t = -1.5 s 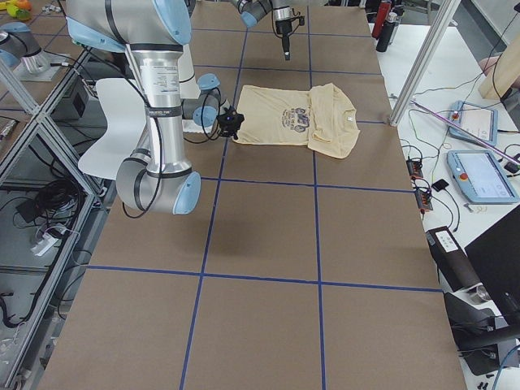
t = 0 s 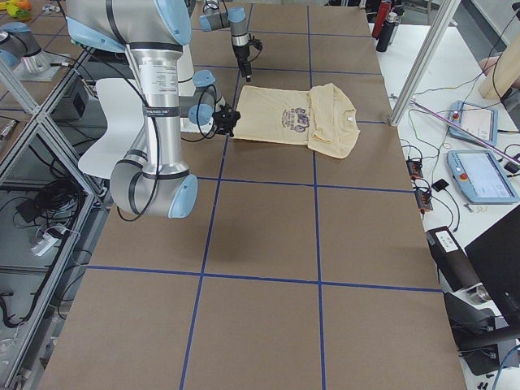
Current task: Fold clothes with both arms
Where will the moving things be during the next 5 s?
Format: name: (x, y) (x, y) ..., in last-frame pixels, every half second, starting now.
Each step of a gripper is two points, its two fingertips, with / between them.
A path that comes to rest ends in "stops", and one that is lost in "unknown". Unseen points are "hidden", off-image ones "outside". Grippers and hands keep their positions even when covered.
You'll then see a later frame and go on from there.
robot's left gripper: (244, 78)/(249, 82) (244, 81)/(248, 86) (245, 83)/(248, 87) (245, 84)/(248, 88) (245, 84)/(248, 88) (245, 85)/(247, 88) (245, 85)/(247, 88) (245, 86)/(247, 88) (245, 87)/(245, 87) (243, 81)/(243, 81) (236, 74)/(236, 74)
robot's right gripper: (232, 136)/(232, 136) (232, 136)/(232, 136) (232, 136)/(232, 136) (232, 136)/(232, 136) (232, 135)/(232, 135) (232, 134)/(232, 134) (232, 133)/(232, 133) (232, 133)/(232, 133) (232, 134)/(232, 134) (231, 133)/(231, 133) (222, 131)/(222, 131)

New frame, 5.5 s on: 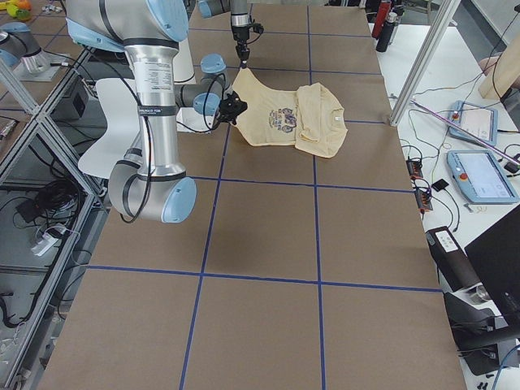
pale yellow printed shirt: (290, 116) (299, 118) (307, 119) (312, 120) stops
robot's left gripper: (244, 69)/(244, 69) (279, 63)/(279, 63) (295, 60)/(295, 60) (311, 64)/(311, 64) (321, 72)/(322, 72) (329, 78)/(329, 78) (332, 79)/(332, 80) (334, 78)/(336, 78) (339, 70)/(342, 71) (335, 62)/(338, 62) (332, 58)/(335, 58)
robot's right gripper: (234, 124)/(234, 124) (270, 119)/(269, 119) (295, 123)/(295, 123) (319, 127)/(319, 127) (331, 138)/(331, 138) (337, 142)/(337, 142) (341, 144)/(341, 144) (347, 137)/(339, 143) (343, 130)/(334, 138) (313, 125)/(301, 135) (294, 127)/(281, 137)

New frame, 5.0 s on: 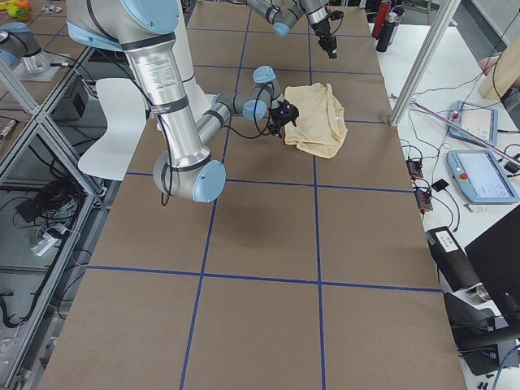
pale yellow printed shirt: (315, 119) (315, 119) (315, 119) (315, 119) (305, 123) (294, 126) (281, 128) (266, 130) stops
robot's left gripper: (332, 59)/(335, 59) (333, 56)/(336, 56) (332, 57)/(335, 57) (332, 57)/(335, 57) (331, 57)/(334, 57) (331, 56)/(333, 56) (322, 54)/(325, 54) (303, 64)/(307, 64) (279, 78)/(282, 80) (275, 84)/(276, 86) (280, 88)/(281, 91)
robot's right gripper: (295, 126)/(281, 137) (294, 133)/(281, 142) (294, 136)/(282, 145) (292, 138)/(282, 145) (288, 139)/(288, 139) (273, 131)/(273, 132) (229, 120)/(229, 120) (223, 116)/(214, 120) (272, 106)/(254, 116) (311, 121)/(295, 133) (315, 126)/(299, 138)

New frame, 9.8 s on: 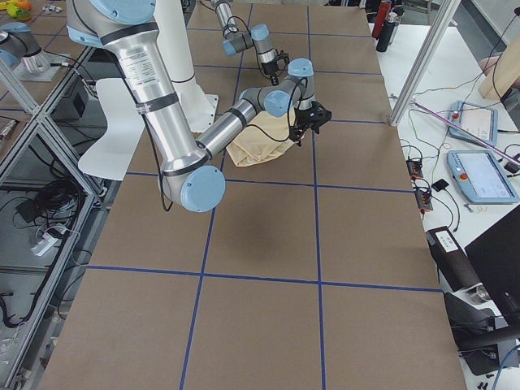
pale yellow printed shirt: (266, 130) (269, 128) (272, 126) (285, 120) (294, 116) (297, 115) stops
robot's left gripper: (279, 95)/(279, 96) (279, 94)/(279, 94) (292, 87)/(292, 87) (315, 86)/(315, 86) (338, 93)/(338, 93) (343, 88)/(343, 90) (325, 72)/(325, 76) (320, 66)/(320, 70) stops
robot's right gripper: (316, 134)/(300, 145) (316, 134)/(300, 145) (317, 133)/(300, 144) (318, 133)/(301, 144) (319, 133)/(302, 144) (318, 128)/(302, 140) (299, 112)/(283, 123) (277, 109)/(261, 119) (266, 113)/(251, 123) (266, 119)/(250, 128) (265, 122)/(251, 130)

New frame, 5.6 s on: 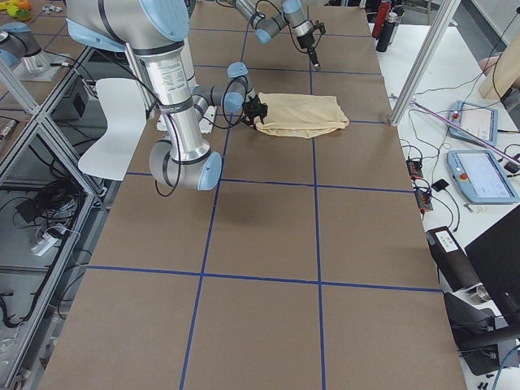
pale yellow printed shirt: (298, 115) (298, 115) (298, 115) (298, 115) (298, 115) (298, 115) (298, 115) (298, 115) (294, 115) (289, 115) (284, 115)
robot's left gripper: (318, 67)/(319, 71) (318, 67)/(318, 71) (308, 69)/(309, 71) (274, 79)/(278, 79) (259, 88)/(264, 89) (258, 91)/(263, 93) (258, 94)/(262, 96) (260, 96)/(260, 96) (255, 90)/(255, 90) (245, 74)/(245, 74) (260, 73)/(261, 73)
robot's right gripper: (263, 124)/(256, 128) (259, 125)/(259, 125) (259, 122)/(259, 122) (258, 121)/(258, 122) (258, 122)/(257, 122) (257, 122)/(257, 122) (257, 122)/(257, 122) (257, 121)/(257, 122) (253, 121)/(253, 121) (241, 114)/(241, 115) (261, 110)/(260, 110)

